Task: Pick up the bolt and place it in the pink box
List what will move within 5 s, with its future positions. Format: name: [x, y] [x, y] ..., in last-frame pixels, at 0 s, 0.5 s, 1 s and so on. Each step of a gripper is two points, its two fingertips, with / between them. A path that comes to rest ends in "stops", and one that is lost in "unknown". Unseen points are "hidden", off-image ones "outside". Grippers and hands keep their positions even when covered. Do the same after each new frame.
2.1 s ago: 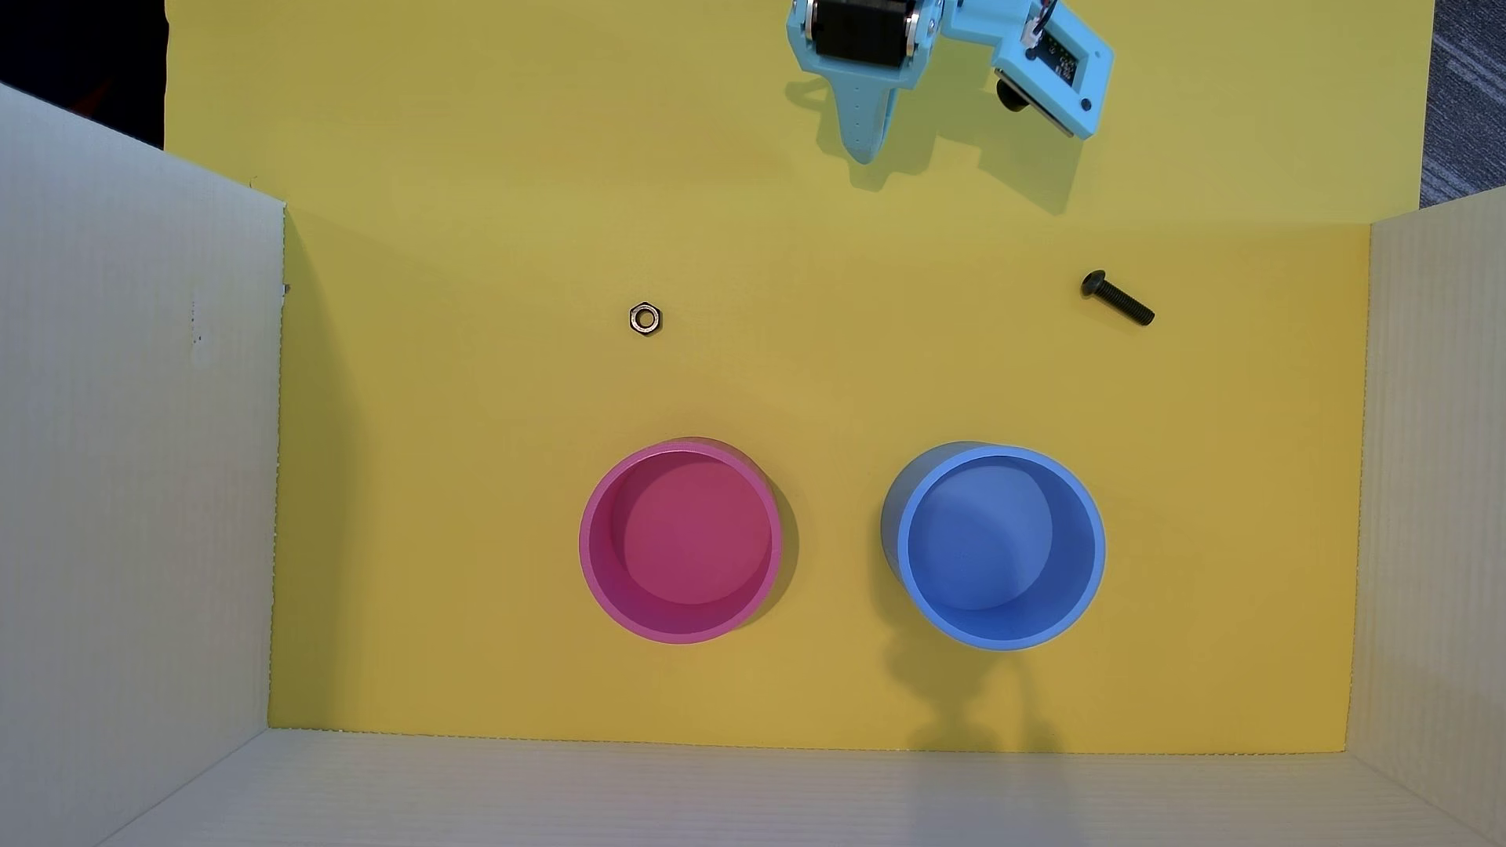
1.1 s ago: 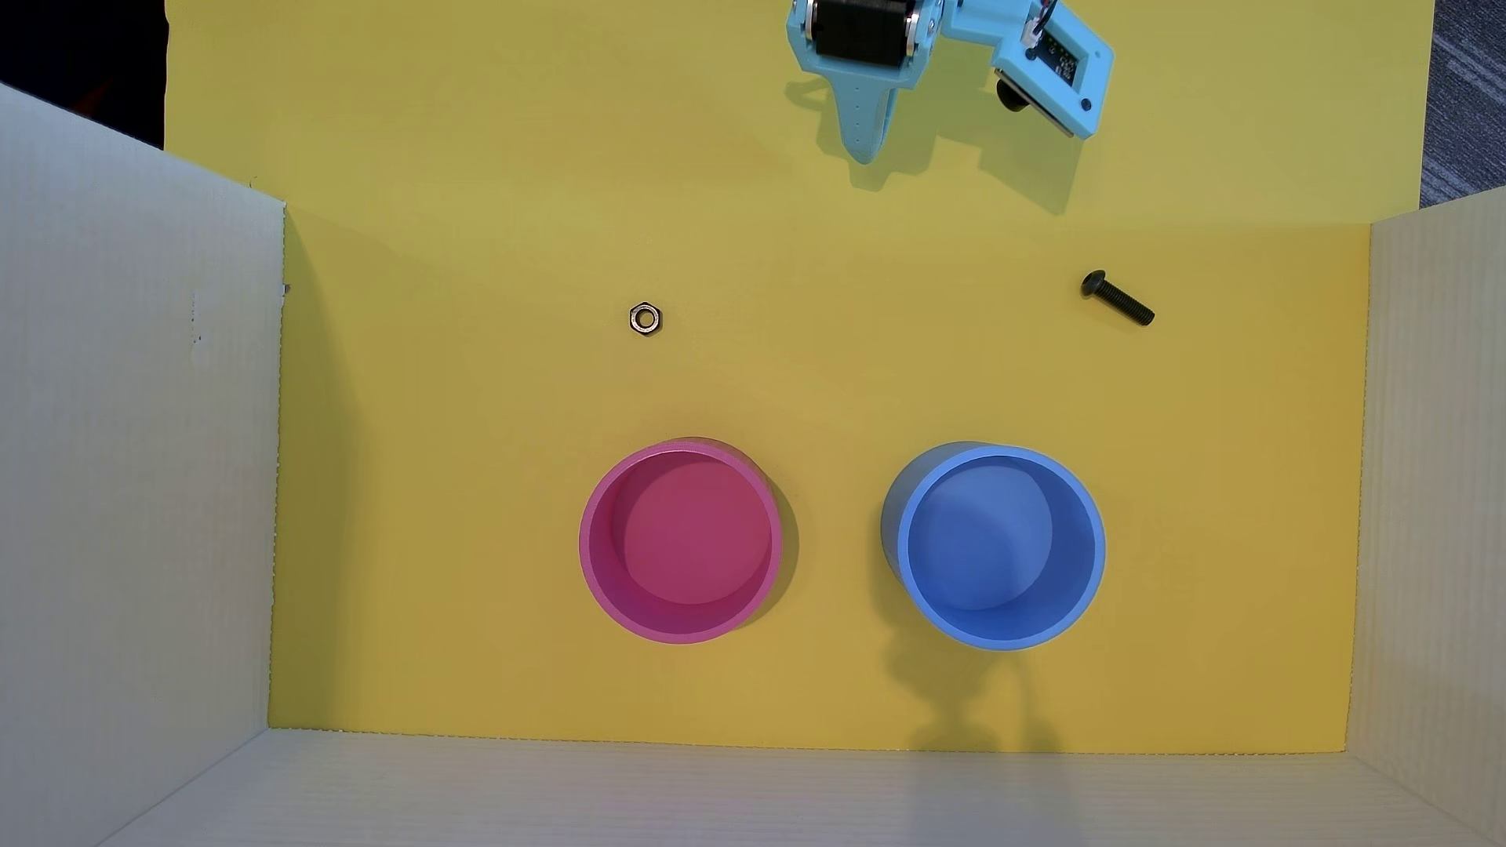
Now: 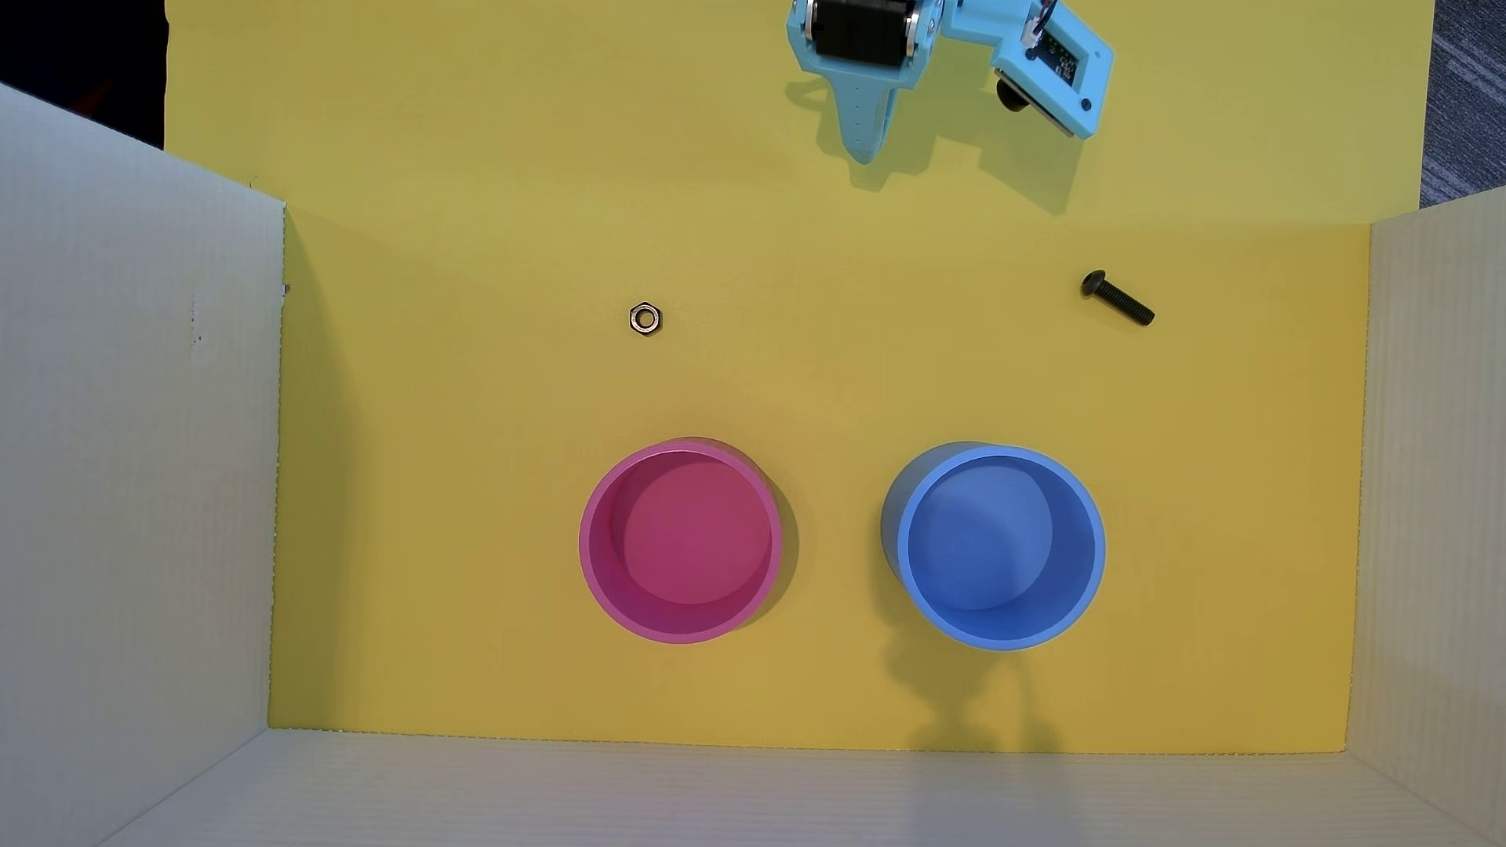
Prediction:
gripper: [860, 149]/[860, 150] [860, 149]/[860, 150] [860, 149]/[860, 150] [946, 142]/[946, 144] [1060, 136]/[1061, 137] [1109, 181]/[1109, 184] [1092, 229]/[1095, 277] [1095, 268]/[1098, 319] [1127, 247]/[1134, 297] [1121, 243]/[1127, 292] [1097, 235]/[1102, 283]

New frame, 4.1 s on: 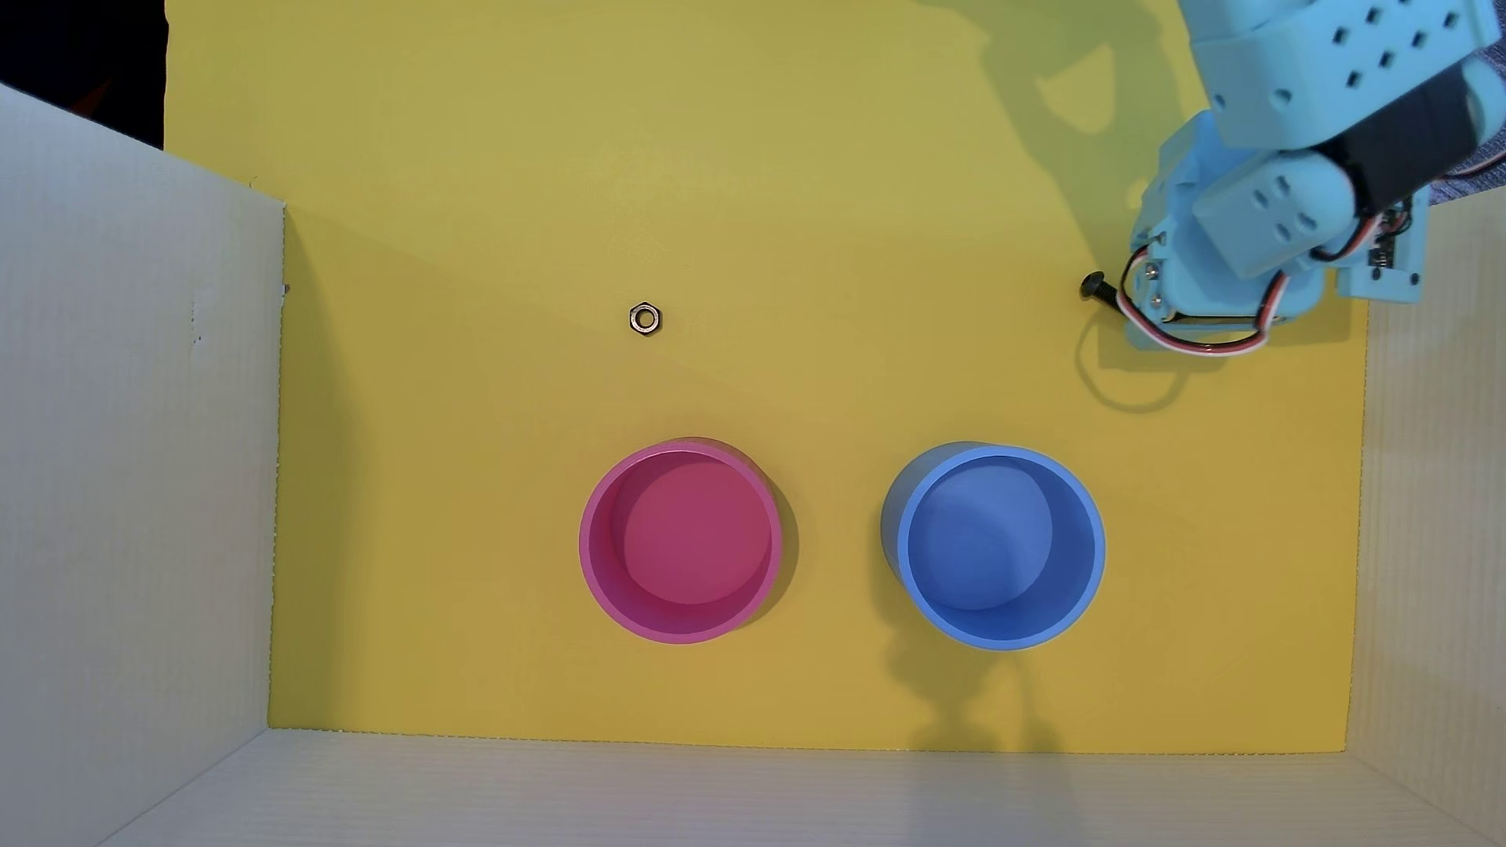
black bolt: [1118, 296] [1118, 296] [1118, 296] hidden hidden hidden [744, 555] hidden hidden hidden hidden
gripper: [1126, 246]/[1132, 295] [1120, 242]/[1126, 292] [1099, 241]/[1103, 289] [1101, 249]/[1101, 255] [1047, 355]/[1047, 362] [799, 471]/[795, 477] [752, 520]/[749, 526] [714, 535]/[711, 541] [711, 533]/[679, 598] [723, 505]/[722, 507] [877, 342]/[877, 343]

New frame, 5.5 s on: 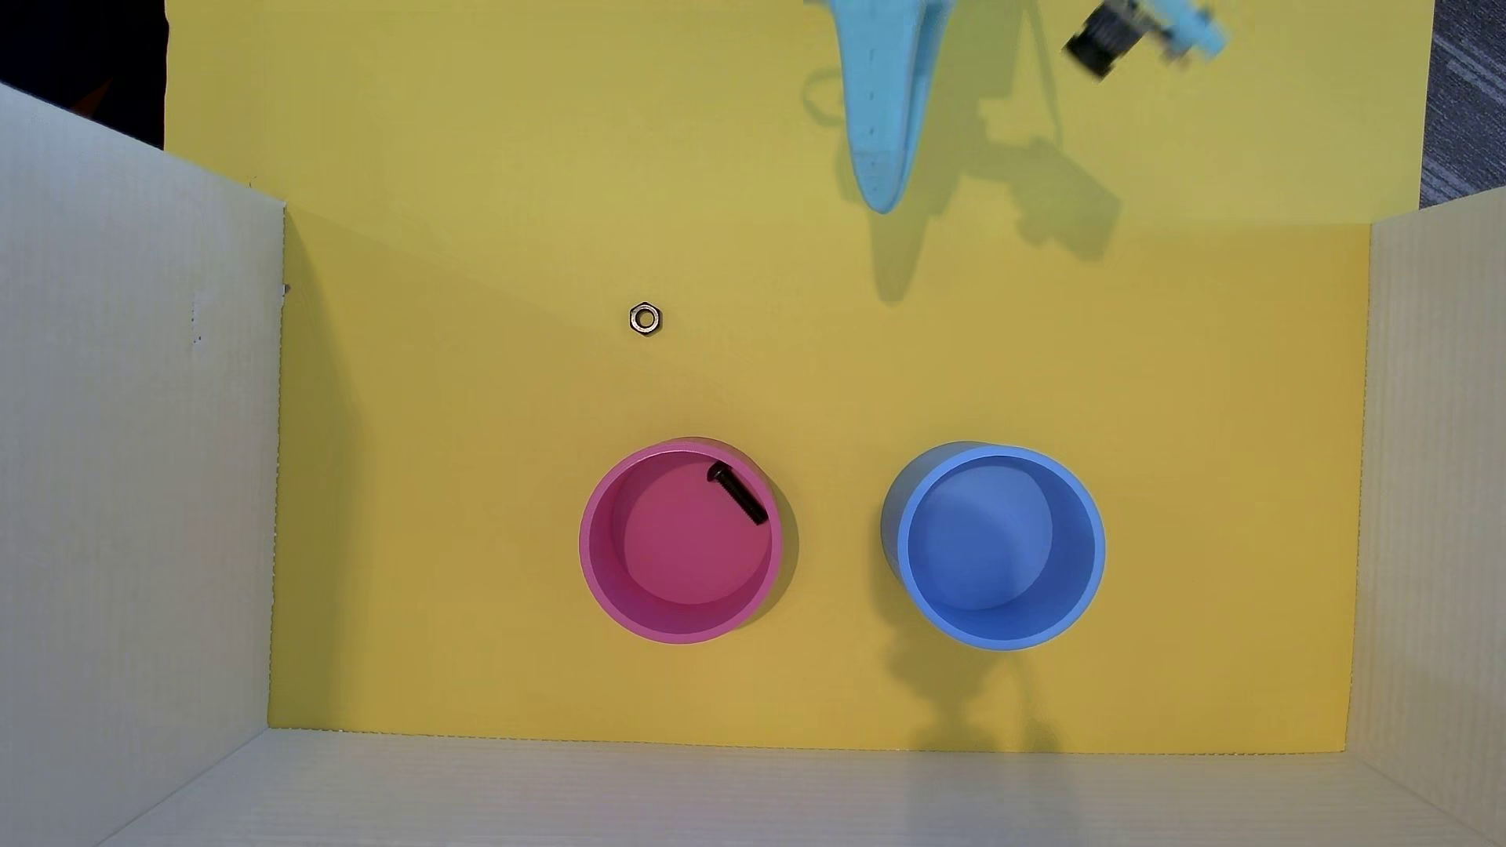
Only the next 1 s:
gripper: [876, 201]/[876, 202] [856, 113]/[856, 114] [846, 115]/[846, 116]

